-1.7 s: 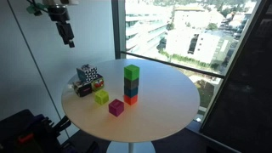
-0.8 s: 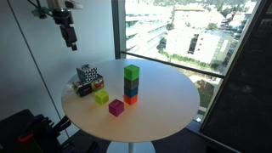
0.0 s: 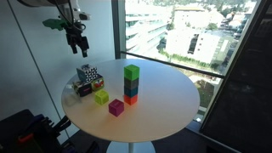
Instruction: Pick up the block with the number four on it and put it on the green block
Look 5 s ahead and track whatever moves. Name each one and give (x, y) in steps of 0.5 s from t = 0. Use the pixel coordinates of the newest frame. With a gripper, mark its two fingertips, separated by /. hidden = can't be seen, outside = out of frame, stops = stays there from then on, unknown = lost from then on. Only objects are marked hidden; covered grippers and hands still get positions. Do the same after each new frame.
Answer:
black-and-white patterned soft block: (87, 74) (87, 74) (87, 74) (87, 74) (87, 74) (87, 74) (87, 74) (87, 74) (88, 74) (91, 72) (95, 65)
gripper: (85, 57)/(76, 54) (89, 63)/(78, 59) (89, 65)/(79, 62) (92, 66)/(82, 64) (92, 67)/(82, 65) (92, 68)/(82, 66) (91, 70)/(82, 67) (91, 70)/(82, 67) (91, 71)/(84, 69) (91, 70)/(89, 69) (94, 62)/(93, 61)

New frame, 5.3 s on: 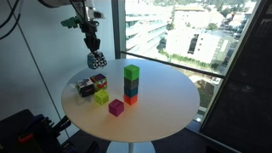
black-and-white patterned soft block: (97, 61) (104, 54) (111, 50) (116, 50) (116, 50) (116, 50) (119, 49) (122, 49) (126, 49) (131, 50) (132, 52)
gripper: (96, 58)/(95, 57) (103, 51)/(102, 50) (110, 46)/(110, 46) (115, 46)/(114, 46) (115, 46)/(114, 46) (115, 46)/(114, 46) (115, 46)/(115, 45) (120, 45)/(119, 44) (125, 45)/(124, 44) (130, 47)/(129, 46) (133, 48)/(132, 47)

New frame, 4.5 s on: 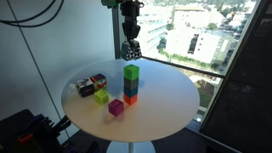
black-and-white patterned soft block: (131, 51) (133, 52) (134, 53) (134, 54) (134, 54) (133, 57) (132, 59) stops
gripper: (131, 47)/(130, 46) (133, 48)/(132, 48) (134, 49)/(133, 48) (134, 50)/(133, 49) (134, 50)/(133, 49) (133, 53)/(131, 53) (132, 55)/(131, 54) (134, 56)/(130, 53) (137, 54)/(128, 49) (137, 50)/(129, 45) (138, 42)/(129, 38)

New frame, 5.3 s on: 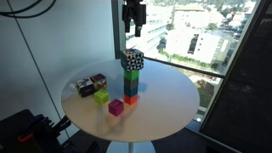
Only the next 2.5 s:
gripper: (137, 37)/(128, 33) (130, 27)/(120, 26) (123, 13)/(111, 15) outside/(105, 3) outside outside

